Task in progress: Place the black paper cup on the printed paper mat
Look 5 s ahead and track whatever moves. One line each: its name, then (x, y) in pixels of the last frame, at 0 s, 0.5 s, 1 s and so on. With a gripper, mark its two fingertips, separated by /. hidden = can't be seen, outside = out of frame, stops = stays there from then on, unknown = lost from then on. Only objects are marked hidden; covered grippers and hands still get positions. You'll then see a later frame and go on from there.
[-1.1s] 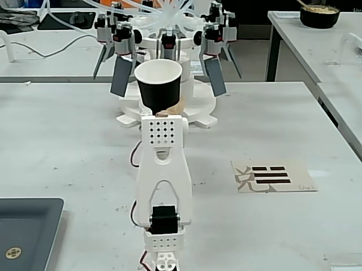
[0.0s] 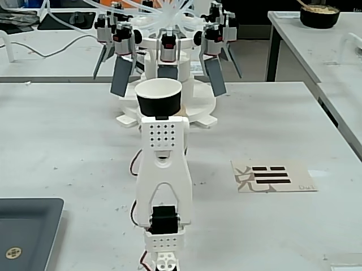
black paper cup: (159, 107) (160, 112) (167, 120) (186, 124) (211, 124) (235, 126) (256, 127) (267, 130) (271, 136) (274, 141) (274, 146)
gripper: (165, 115)/(163, 115) (166, 120)/(163, 120) (172, 131)/(170, 132) (191, 131)/(189, 131) (217, 135)/(216, 135) (239, 136)/(238, 135) (257, 133)/(256, 133) (269, 138)/(267, 137) (273, 141)/(271, 141) (275, 147)/(274, 147) (275, 151)/(273, 150)

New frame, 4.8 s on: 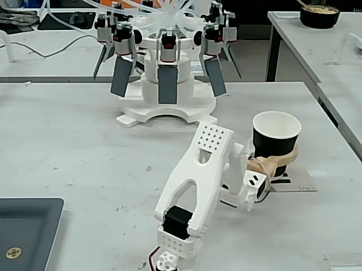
gripper: (275, 149)/(274, 149) (275, 155)/(262, 150) (288, 162)/(259, 149) (285, 157)/(256, 144) (281, 144)/(264, 136) (262, 138)/(250, 132) (227, 119)/(220, 118) (188, 116)/(182, 115) (167, 109)/(162, 109) (167, 102)/(163, 102) (167, 102)/(166, 102)

